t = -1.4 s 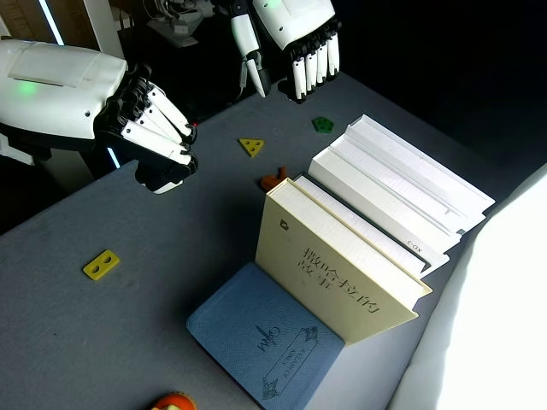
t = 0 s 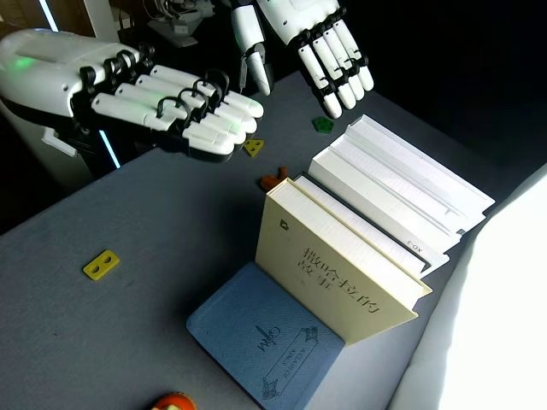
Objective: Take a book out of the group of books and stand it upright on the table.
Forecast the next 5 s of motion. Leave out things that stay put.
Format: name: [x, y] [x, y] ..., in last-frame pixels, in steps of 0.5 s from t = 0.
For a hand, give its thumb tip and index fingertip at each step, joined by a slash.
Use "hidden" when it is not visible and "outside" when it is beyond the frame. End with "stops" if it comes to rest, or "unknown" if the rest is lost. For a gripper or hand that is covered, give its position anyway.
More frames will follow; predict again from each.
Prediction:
black hardcover book: [344, 249] [344, 249] [344, 249] [344, 249] [342, 248] [333, 239] [316, 225] [295, 209] [279, 197] [268, 192] [266, 195]
left robot hand: [190, 126]/[260, 109] [223, 142]/[293, 140] [251, 156]/[321, 163] [261, 160]/[329, 173] [263, 159]/[331, 175] [245, 148]/[309, 162] [225, 135]/[285, 147] [201, 123]/[259, 134] [185, 117]/[241, 129] [177, 118]/[228, 134] [176, 129]/[224, 151]

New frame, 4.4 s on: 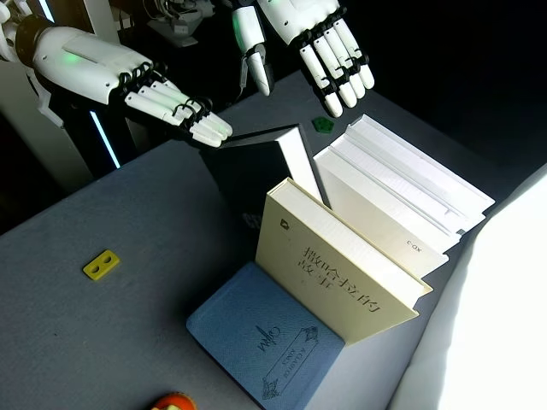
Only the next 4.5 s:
black hardcover book: [269, 191] [265, 192] [268, 206] [271, 210] [273, 214] [273, 214] [279, 230] [283, 241] stops
left robot hand: [178, 116]/[230, 132] [174, 124]/[222, 145] [187, 151]/[231, 176] [177, 141]/[219, 166] [186, 134]/[220, 145] [217, 131]/[250, 140] [213, 149]/[246, 170] [202, 161]/[229, 182] [187, 160]/[212, 183] [173, 159]/[196, 184]

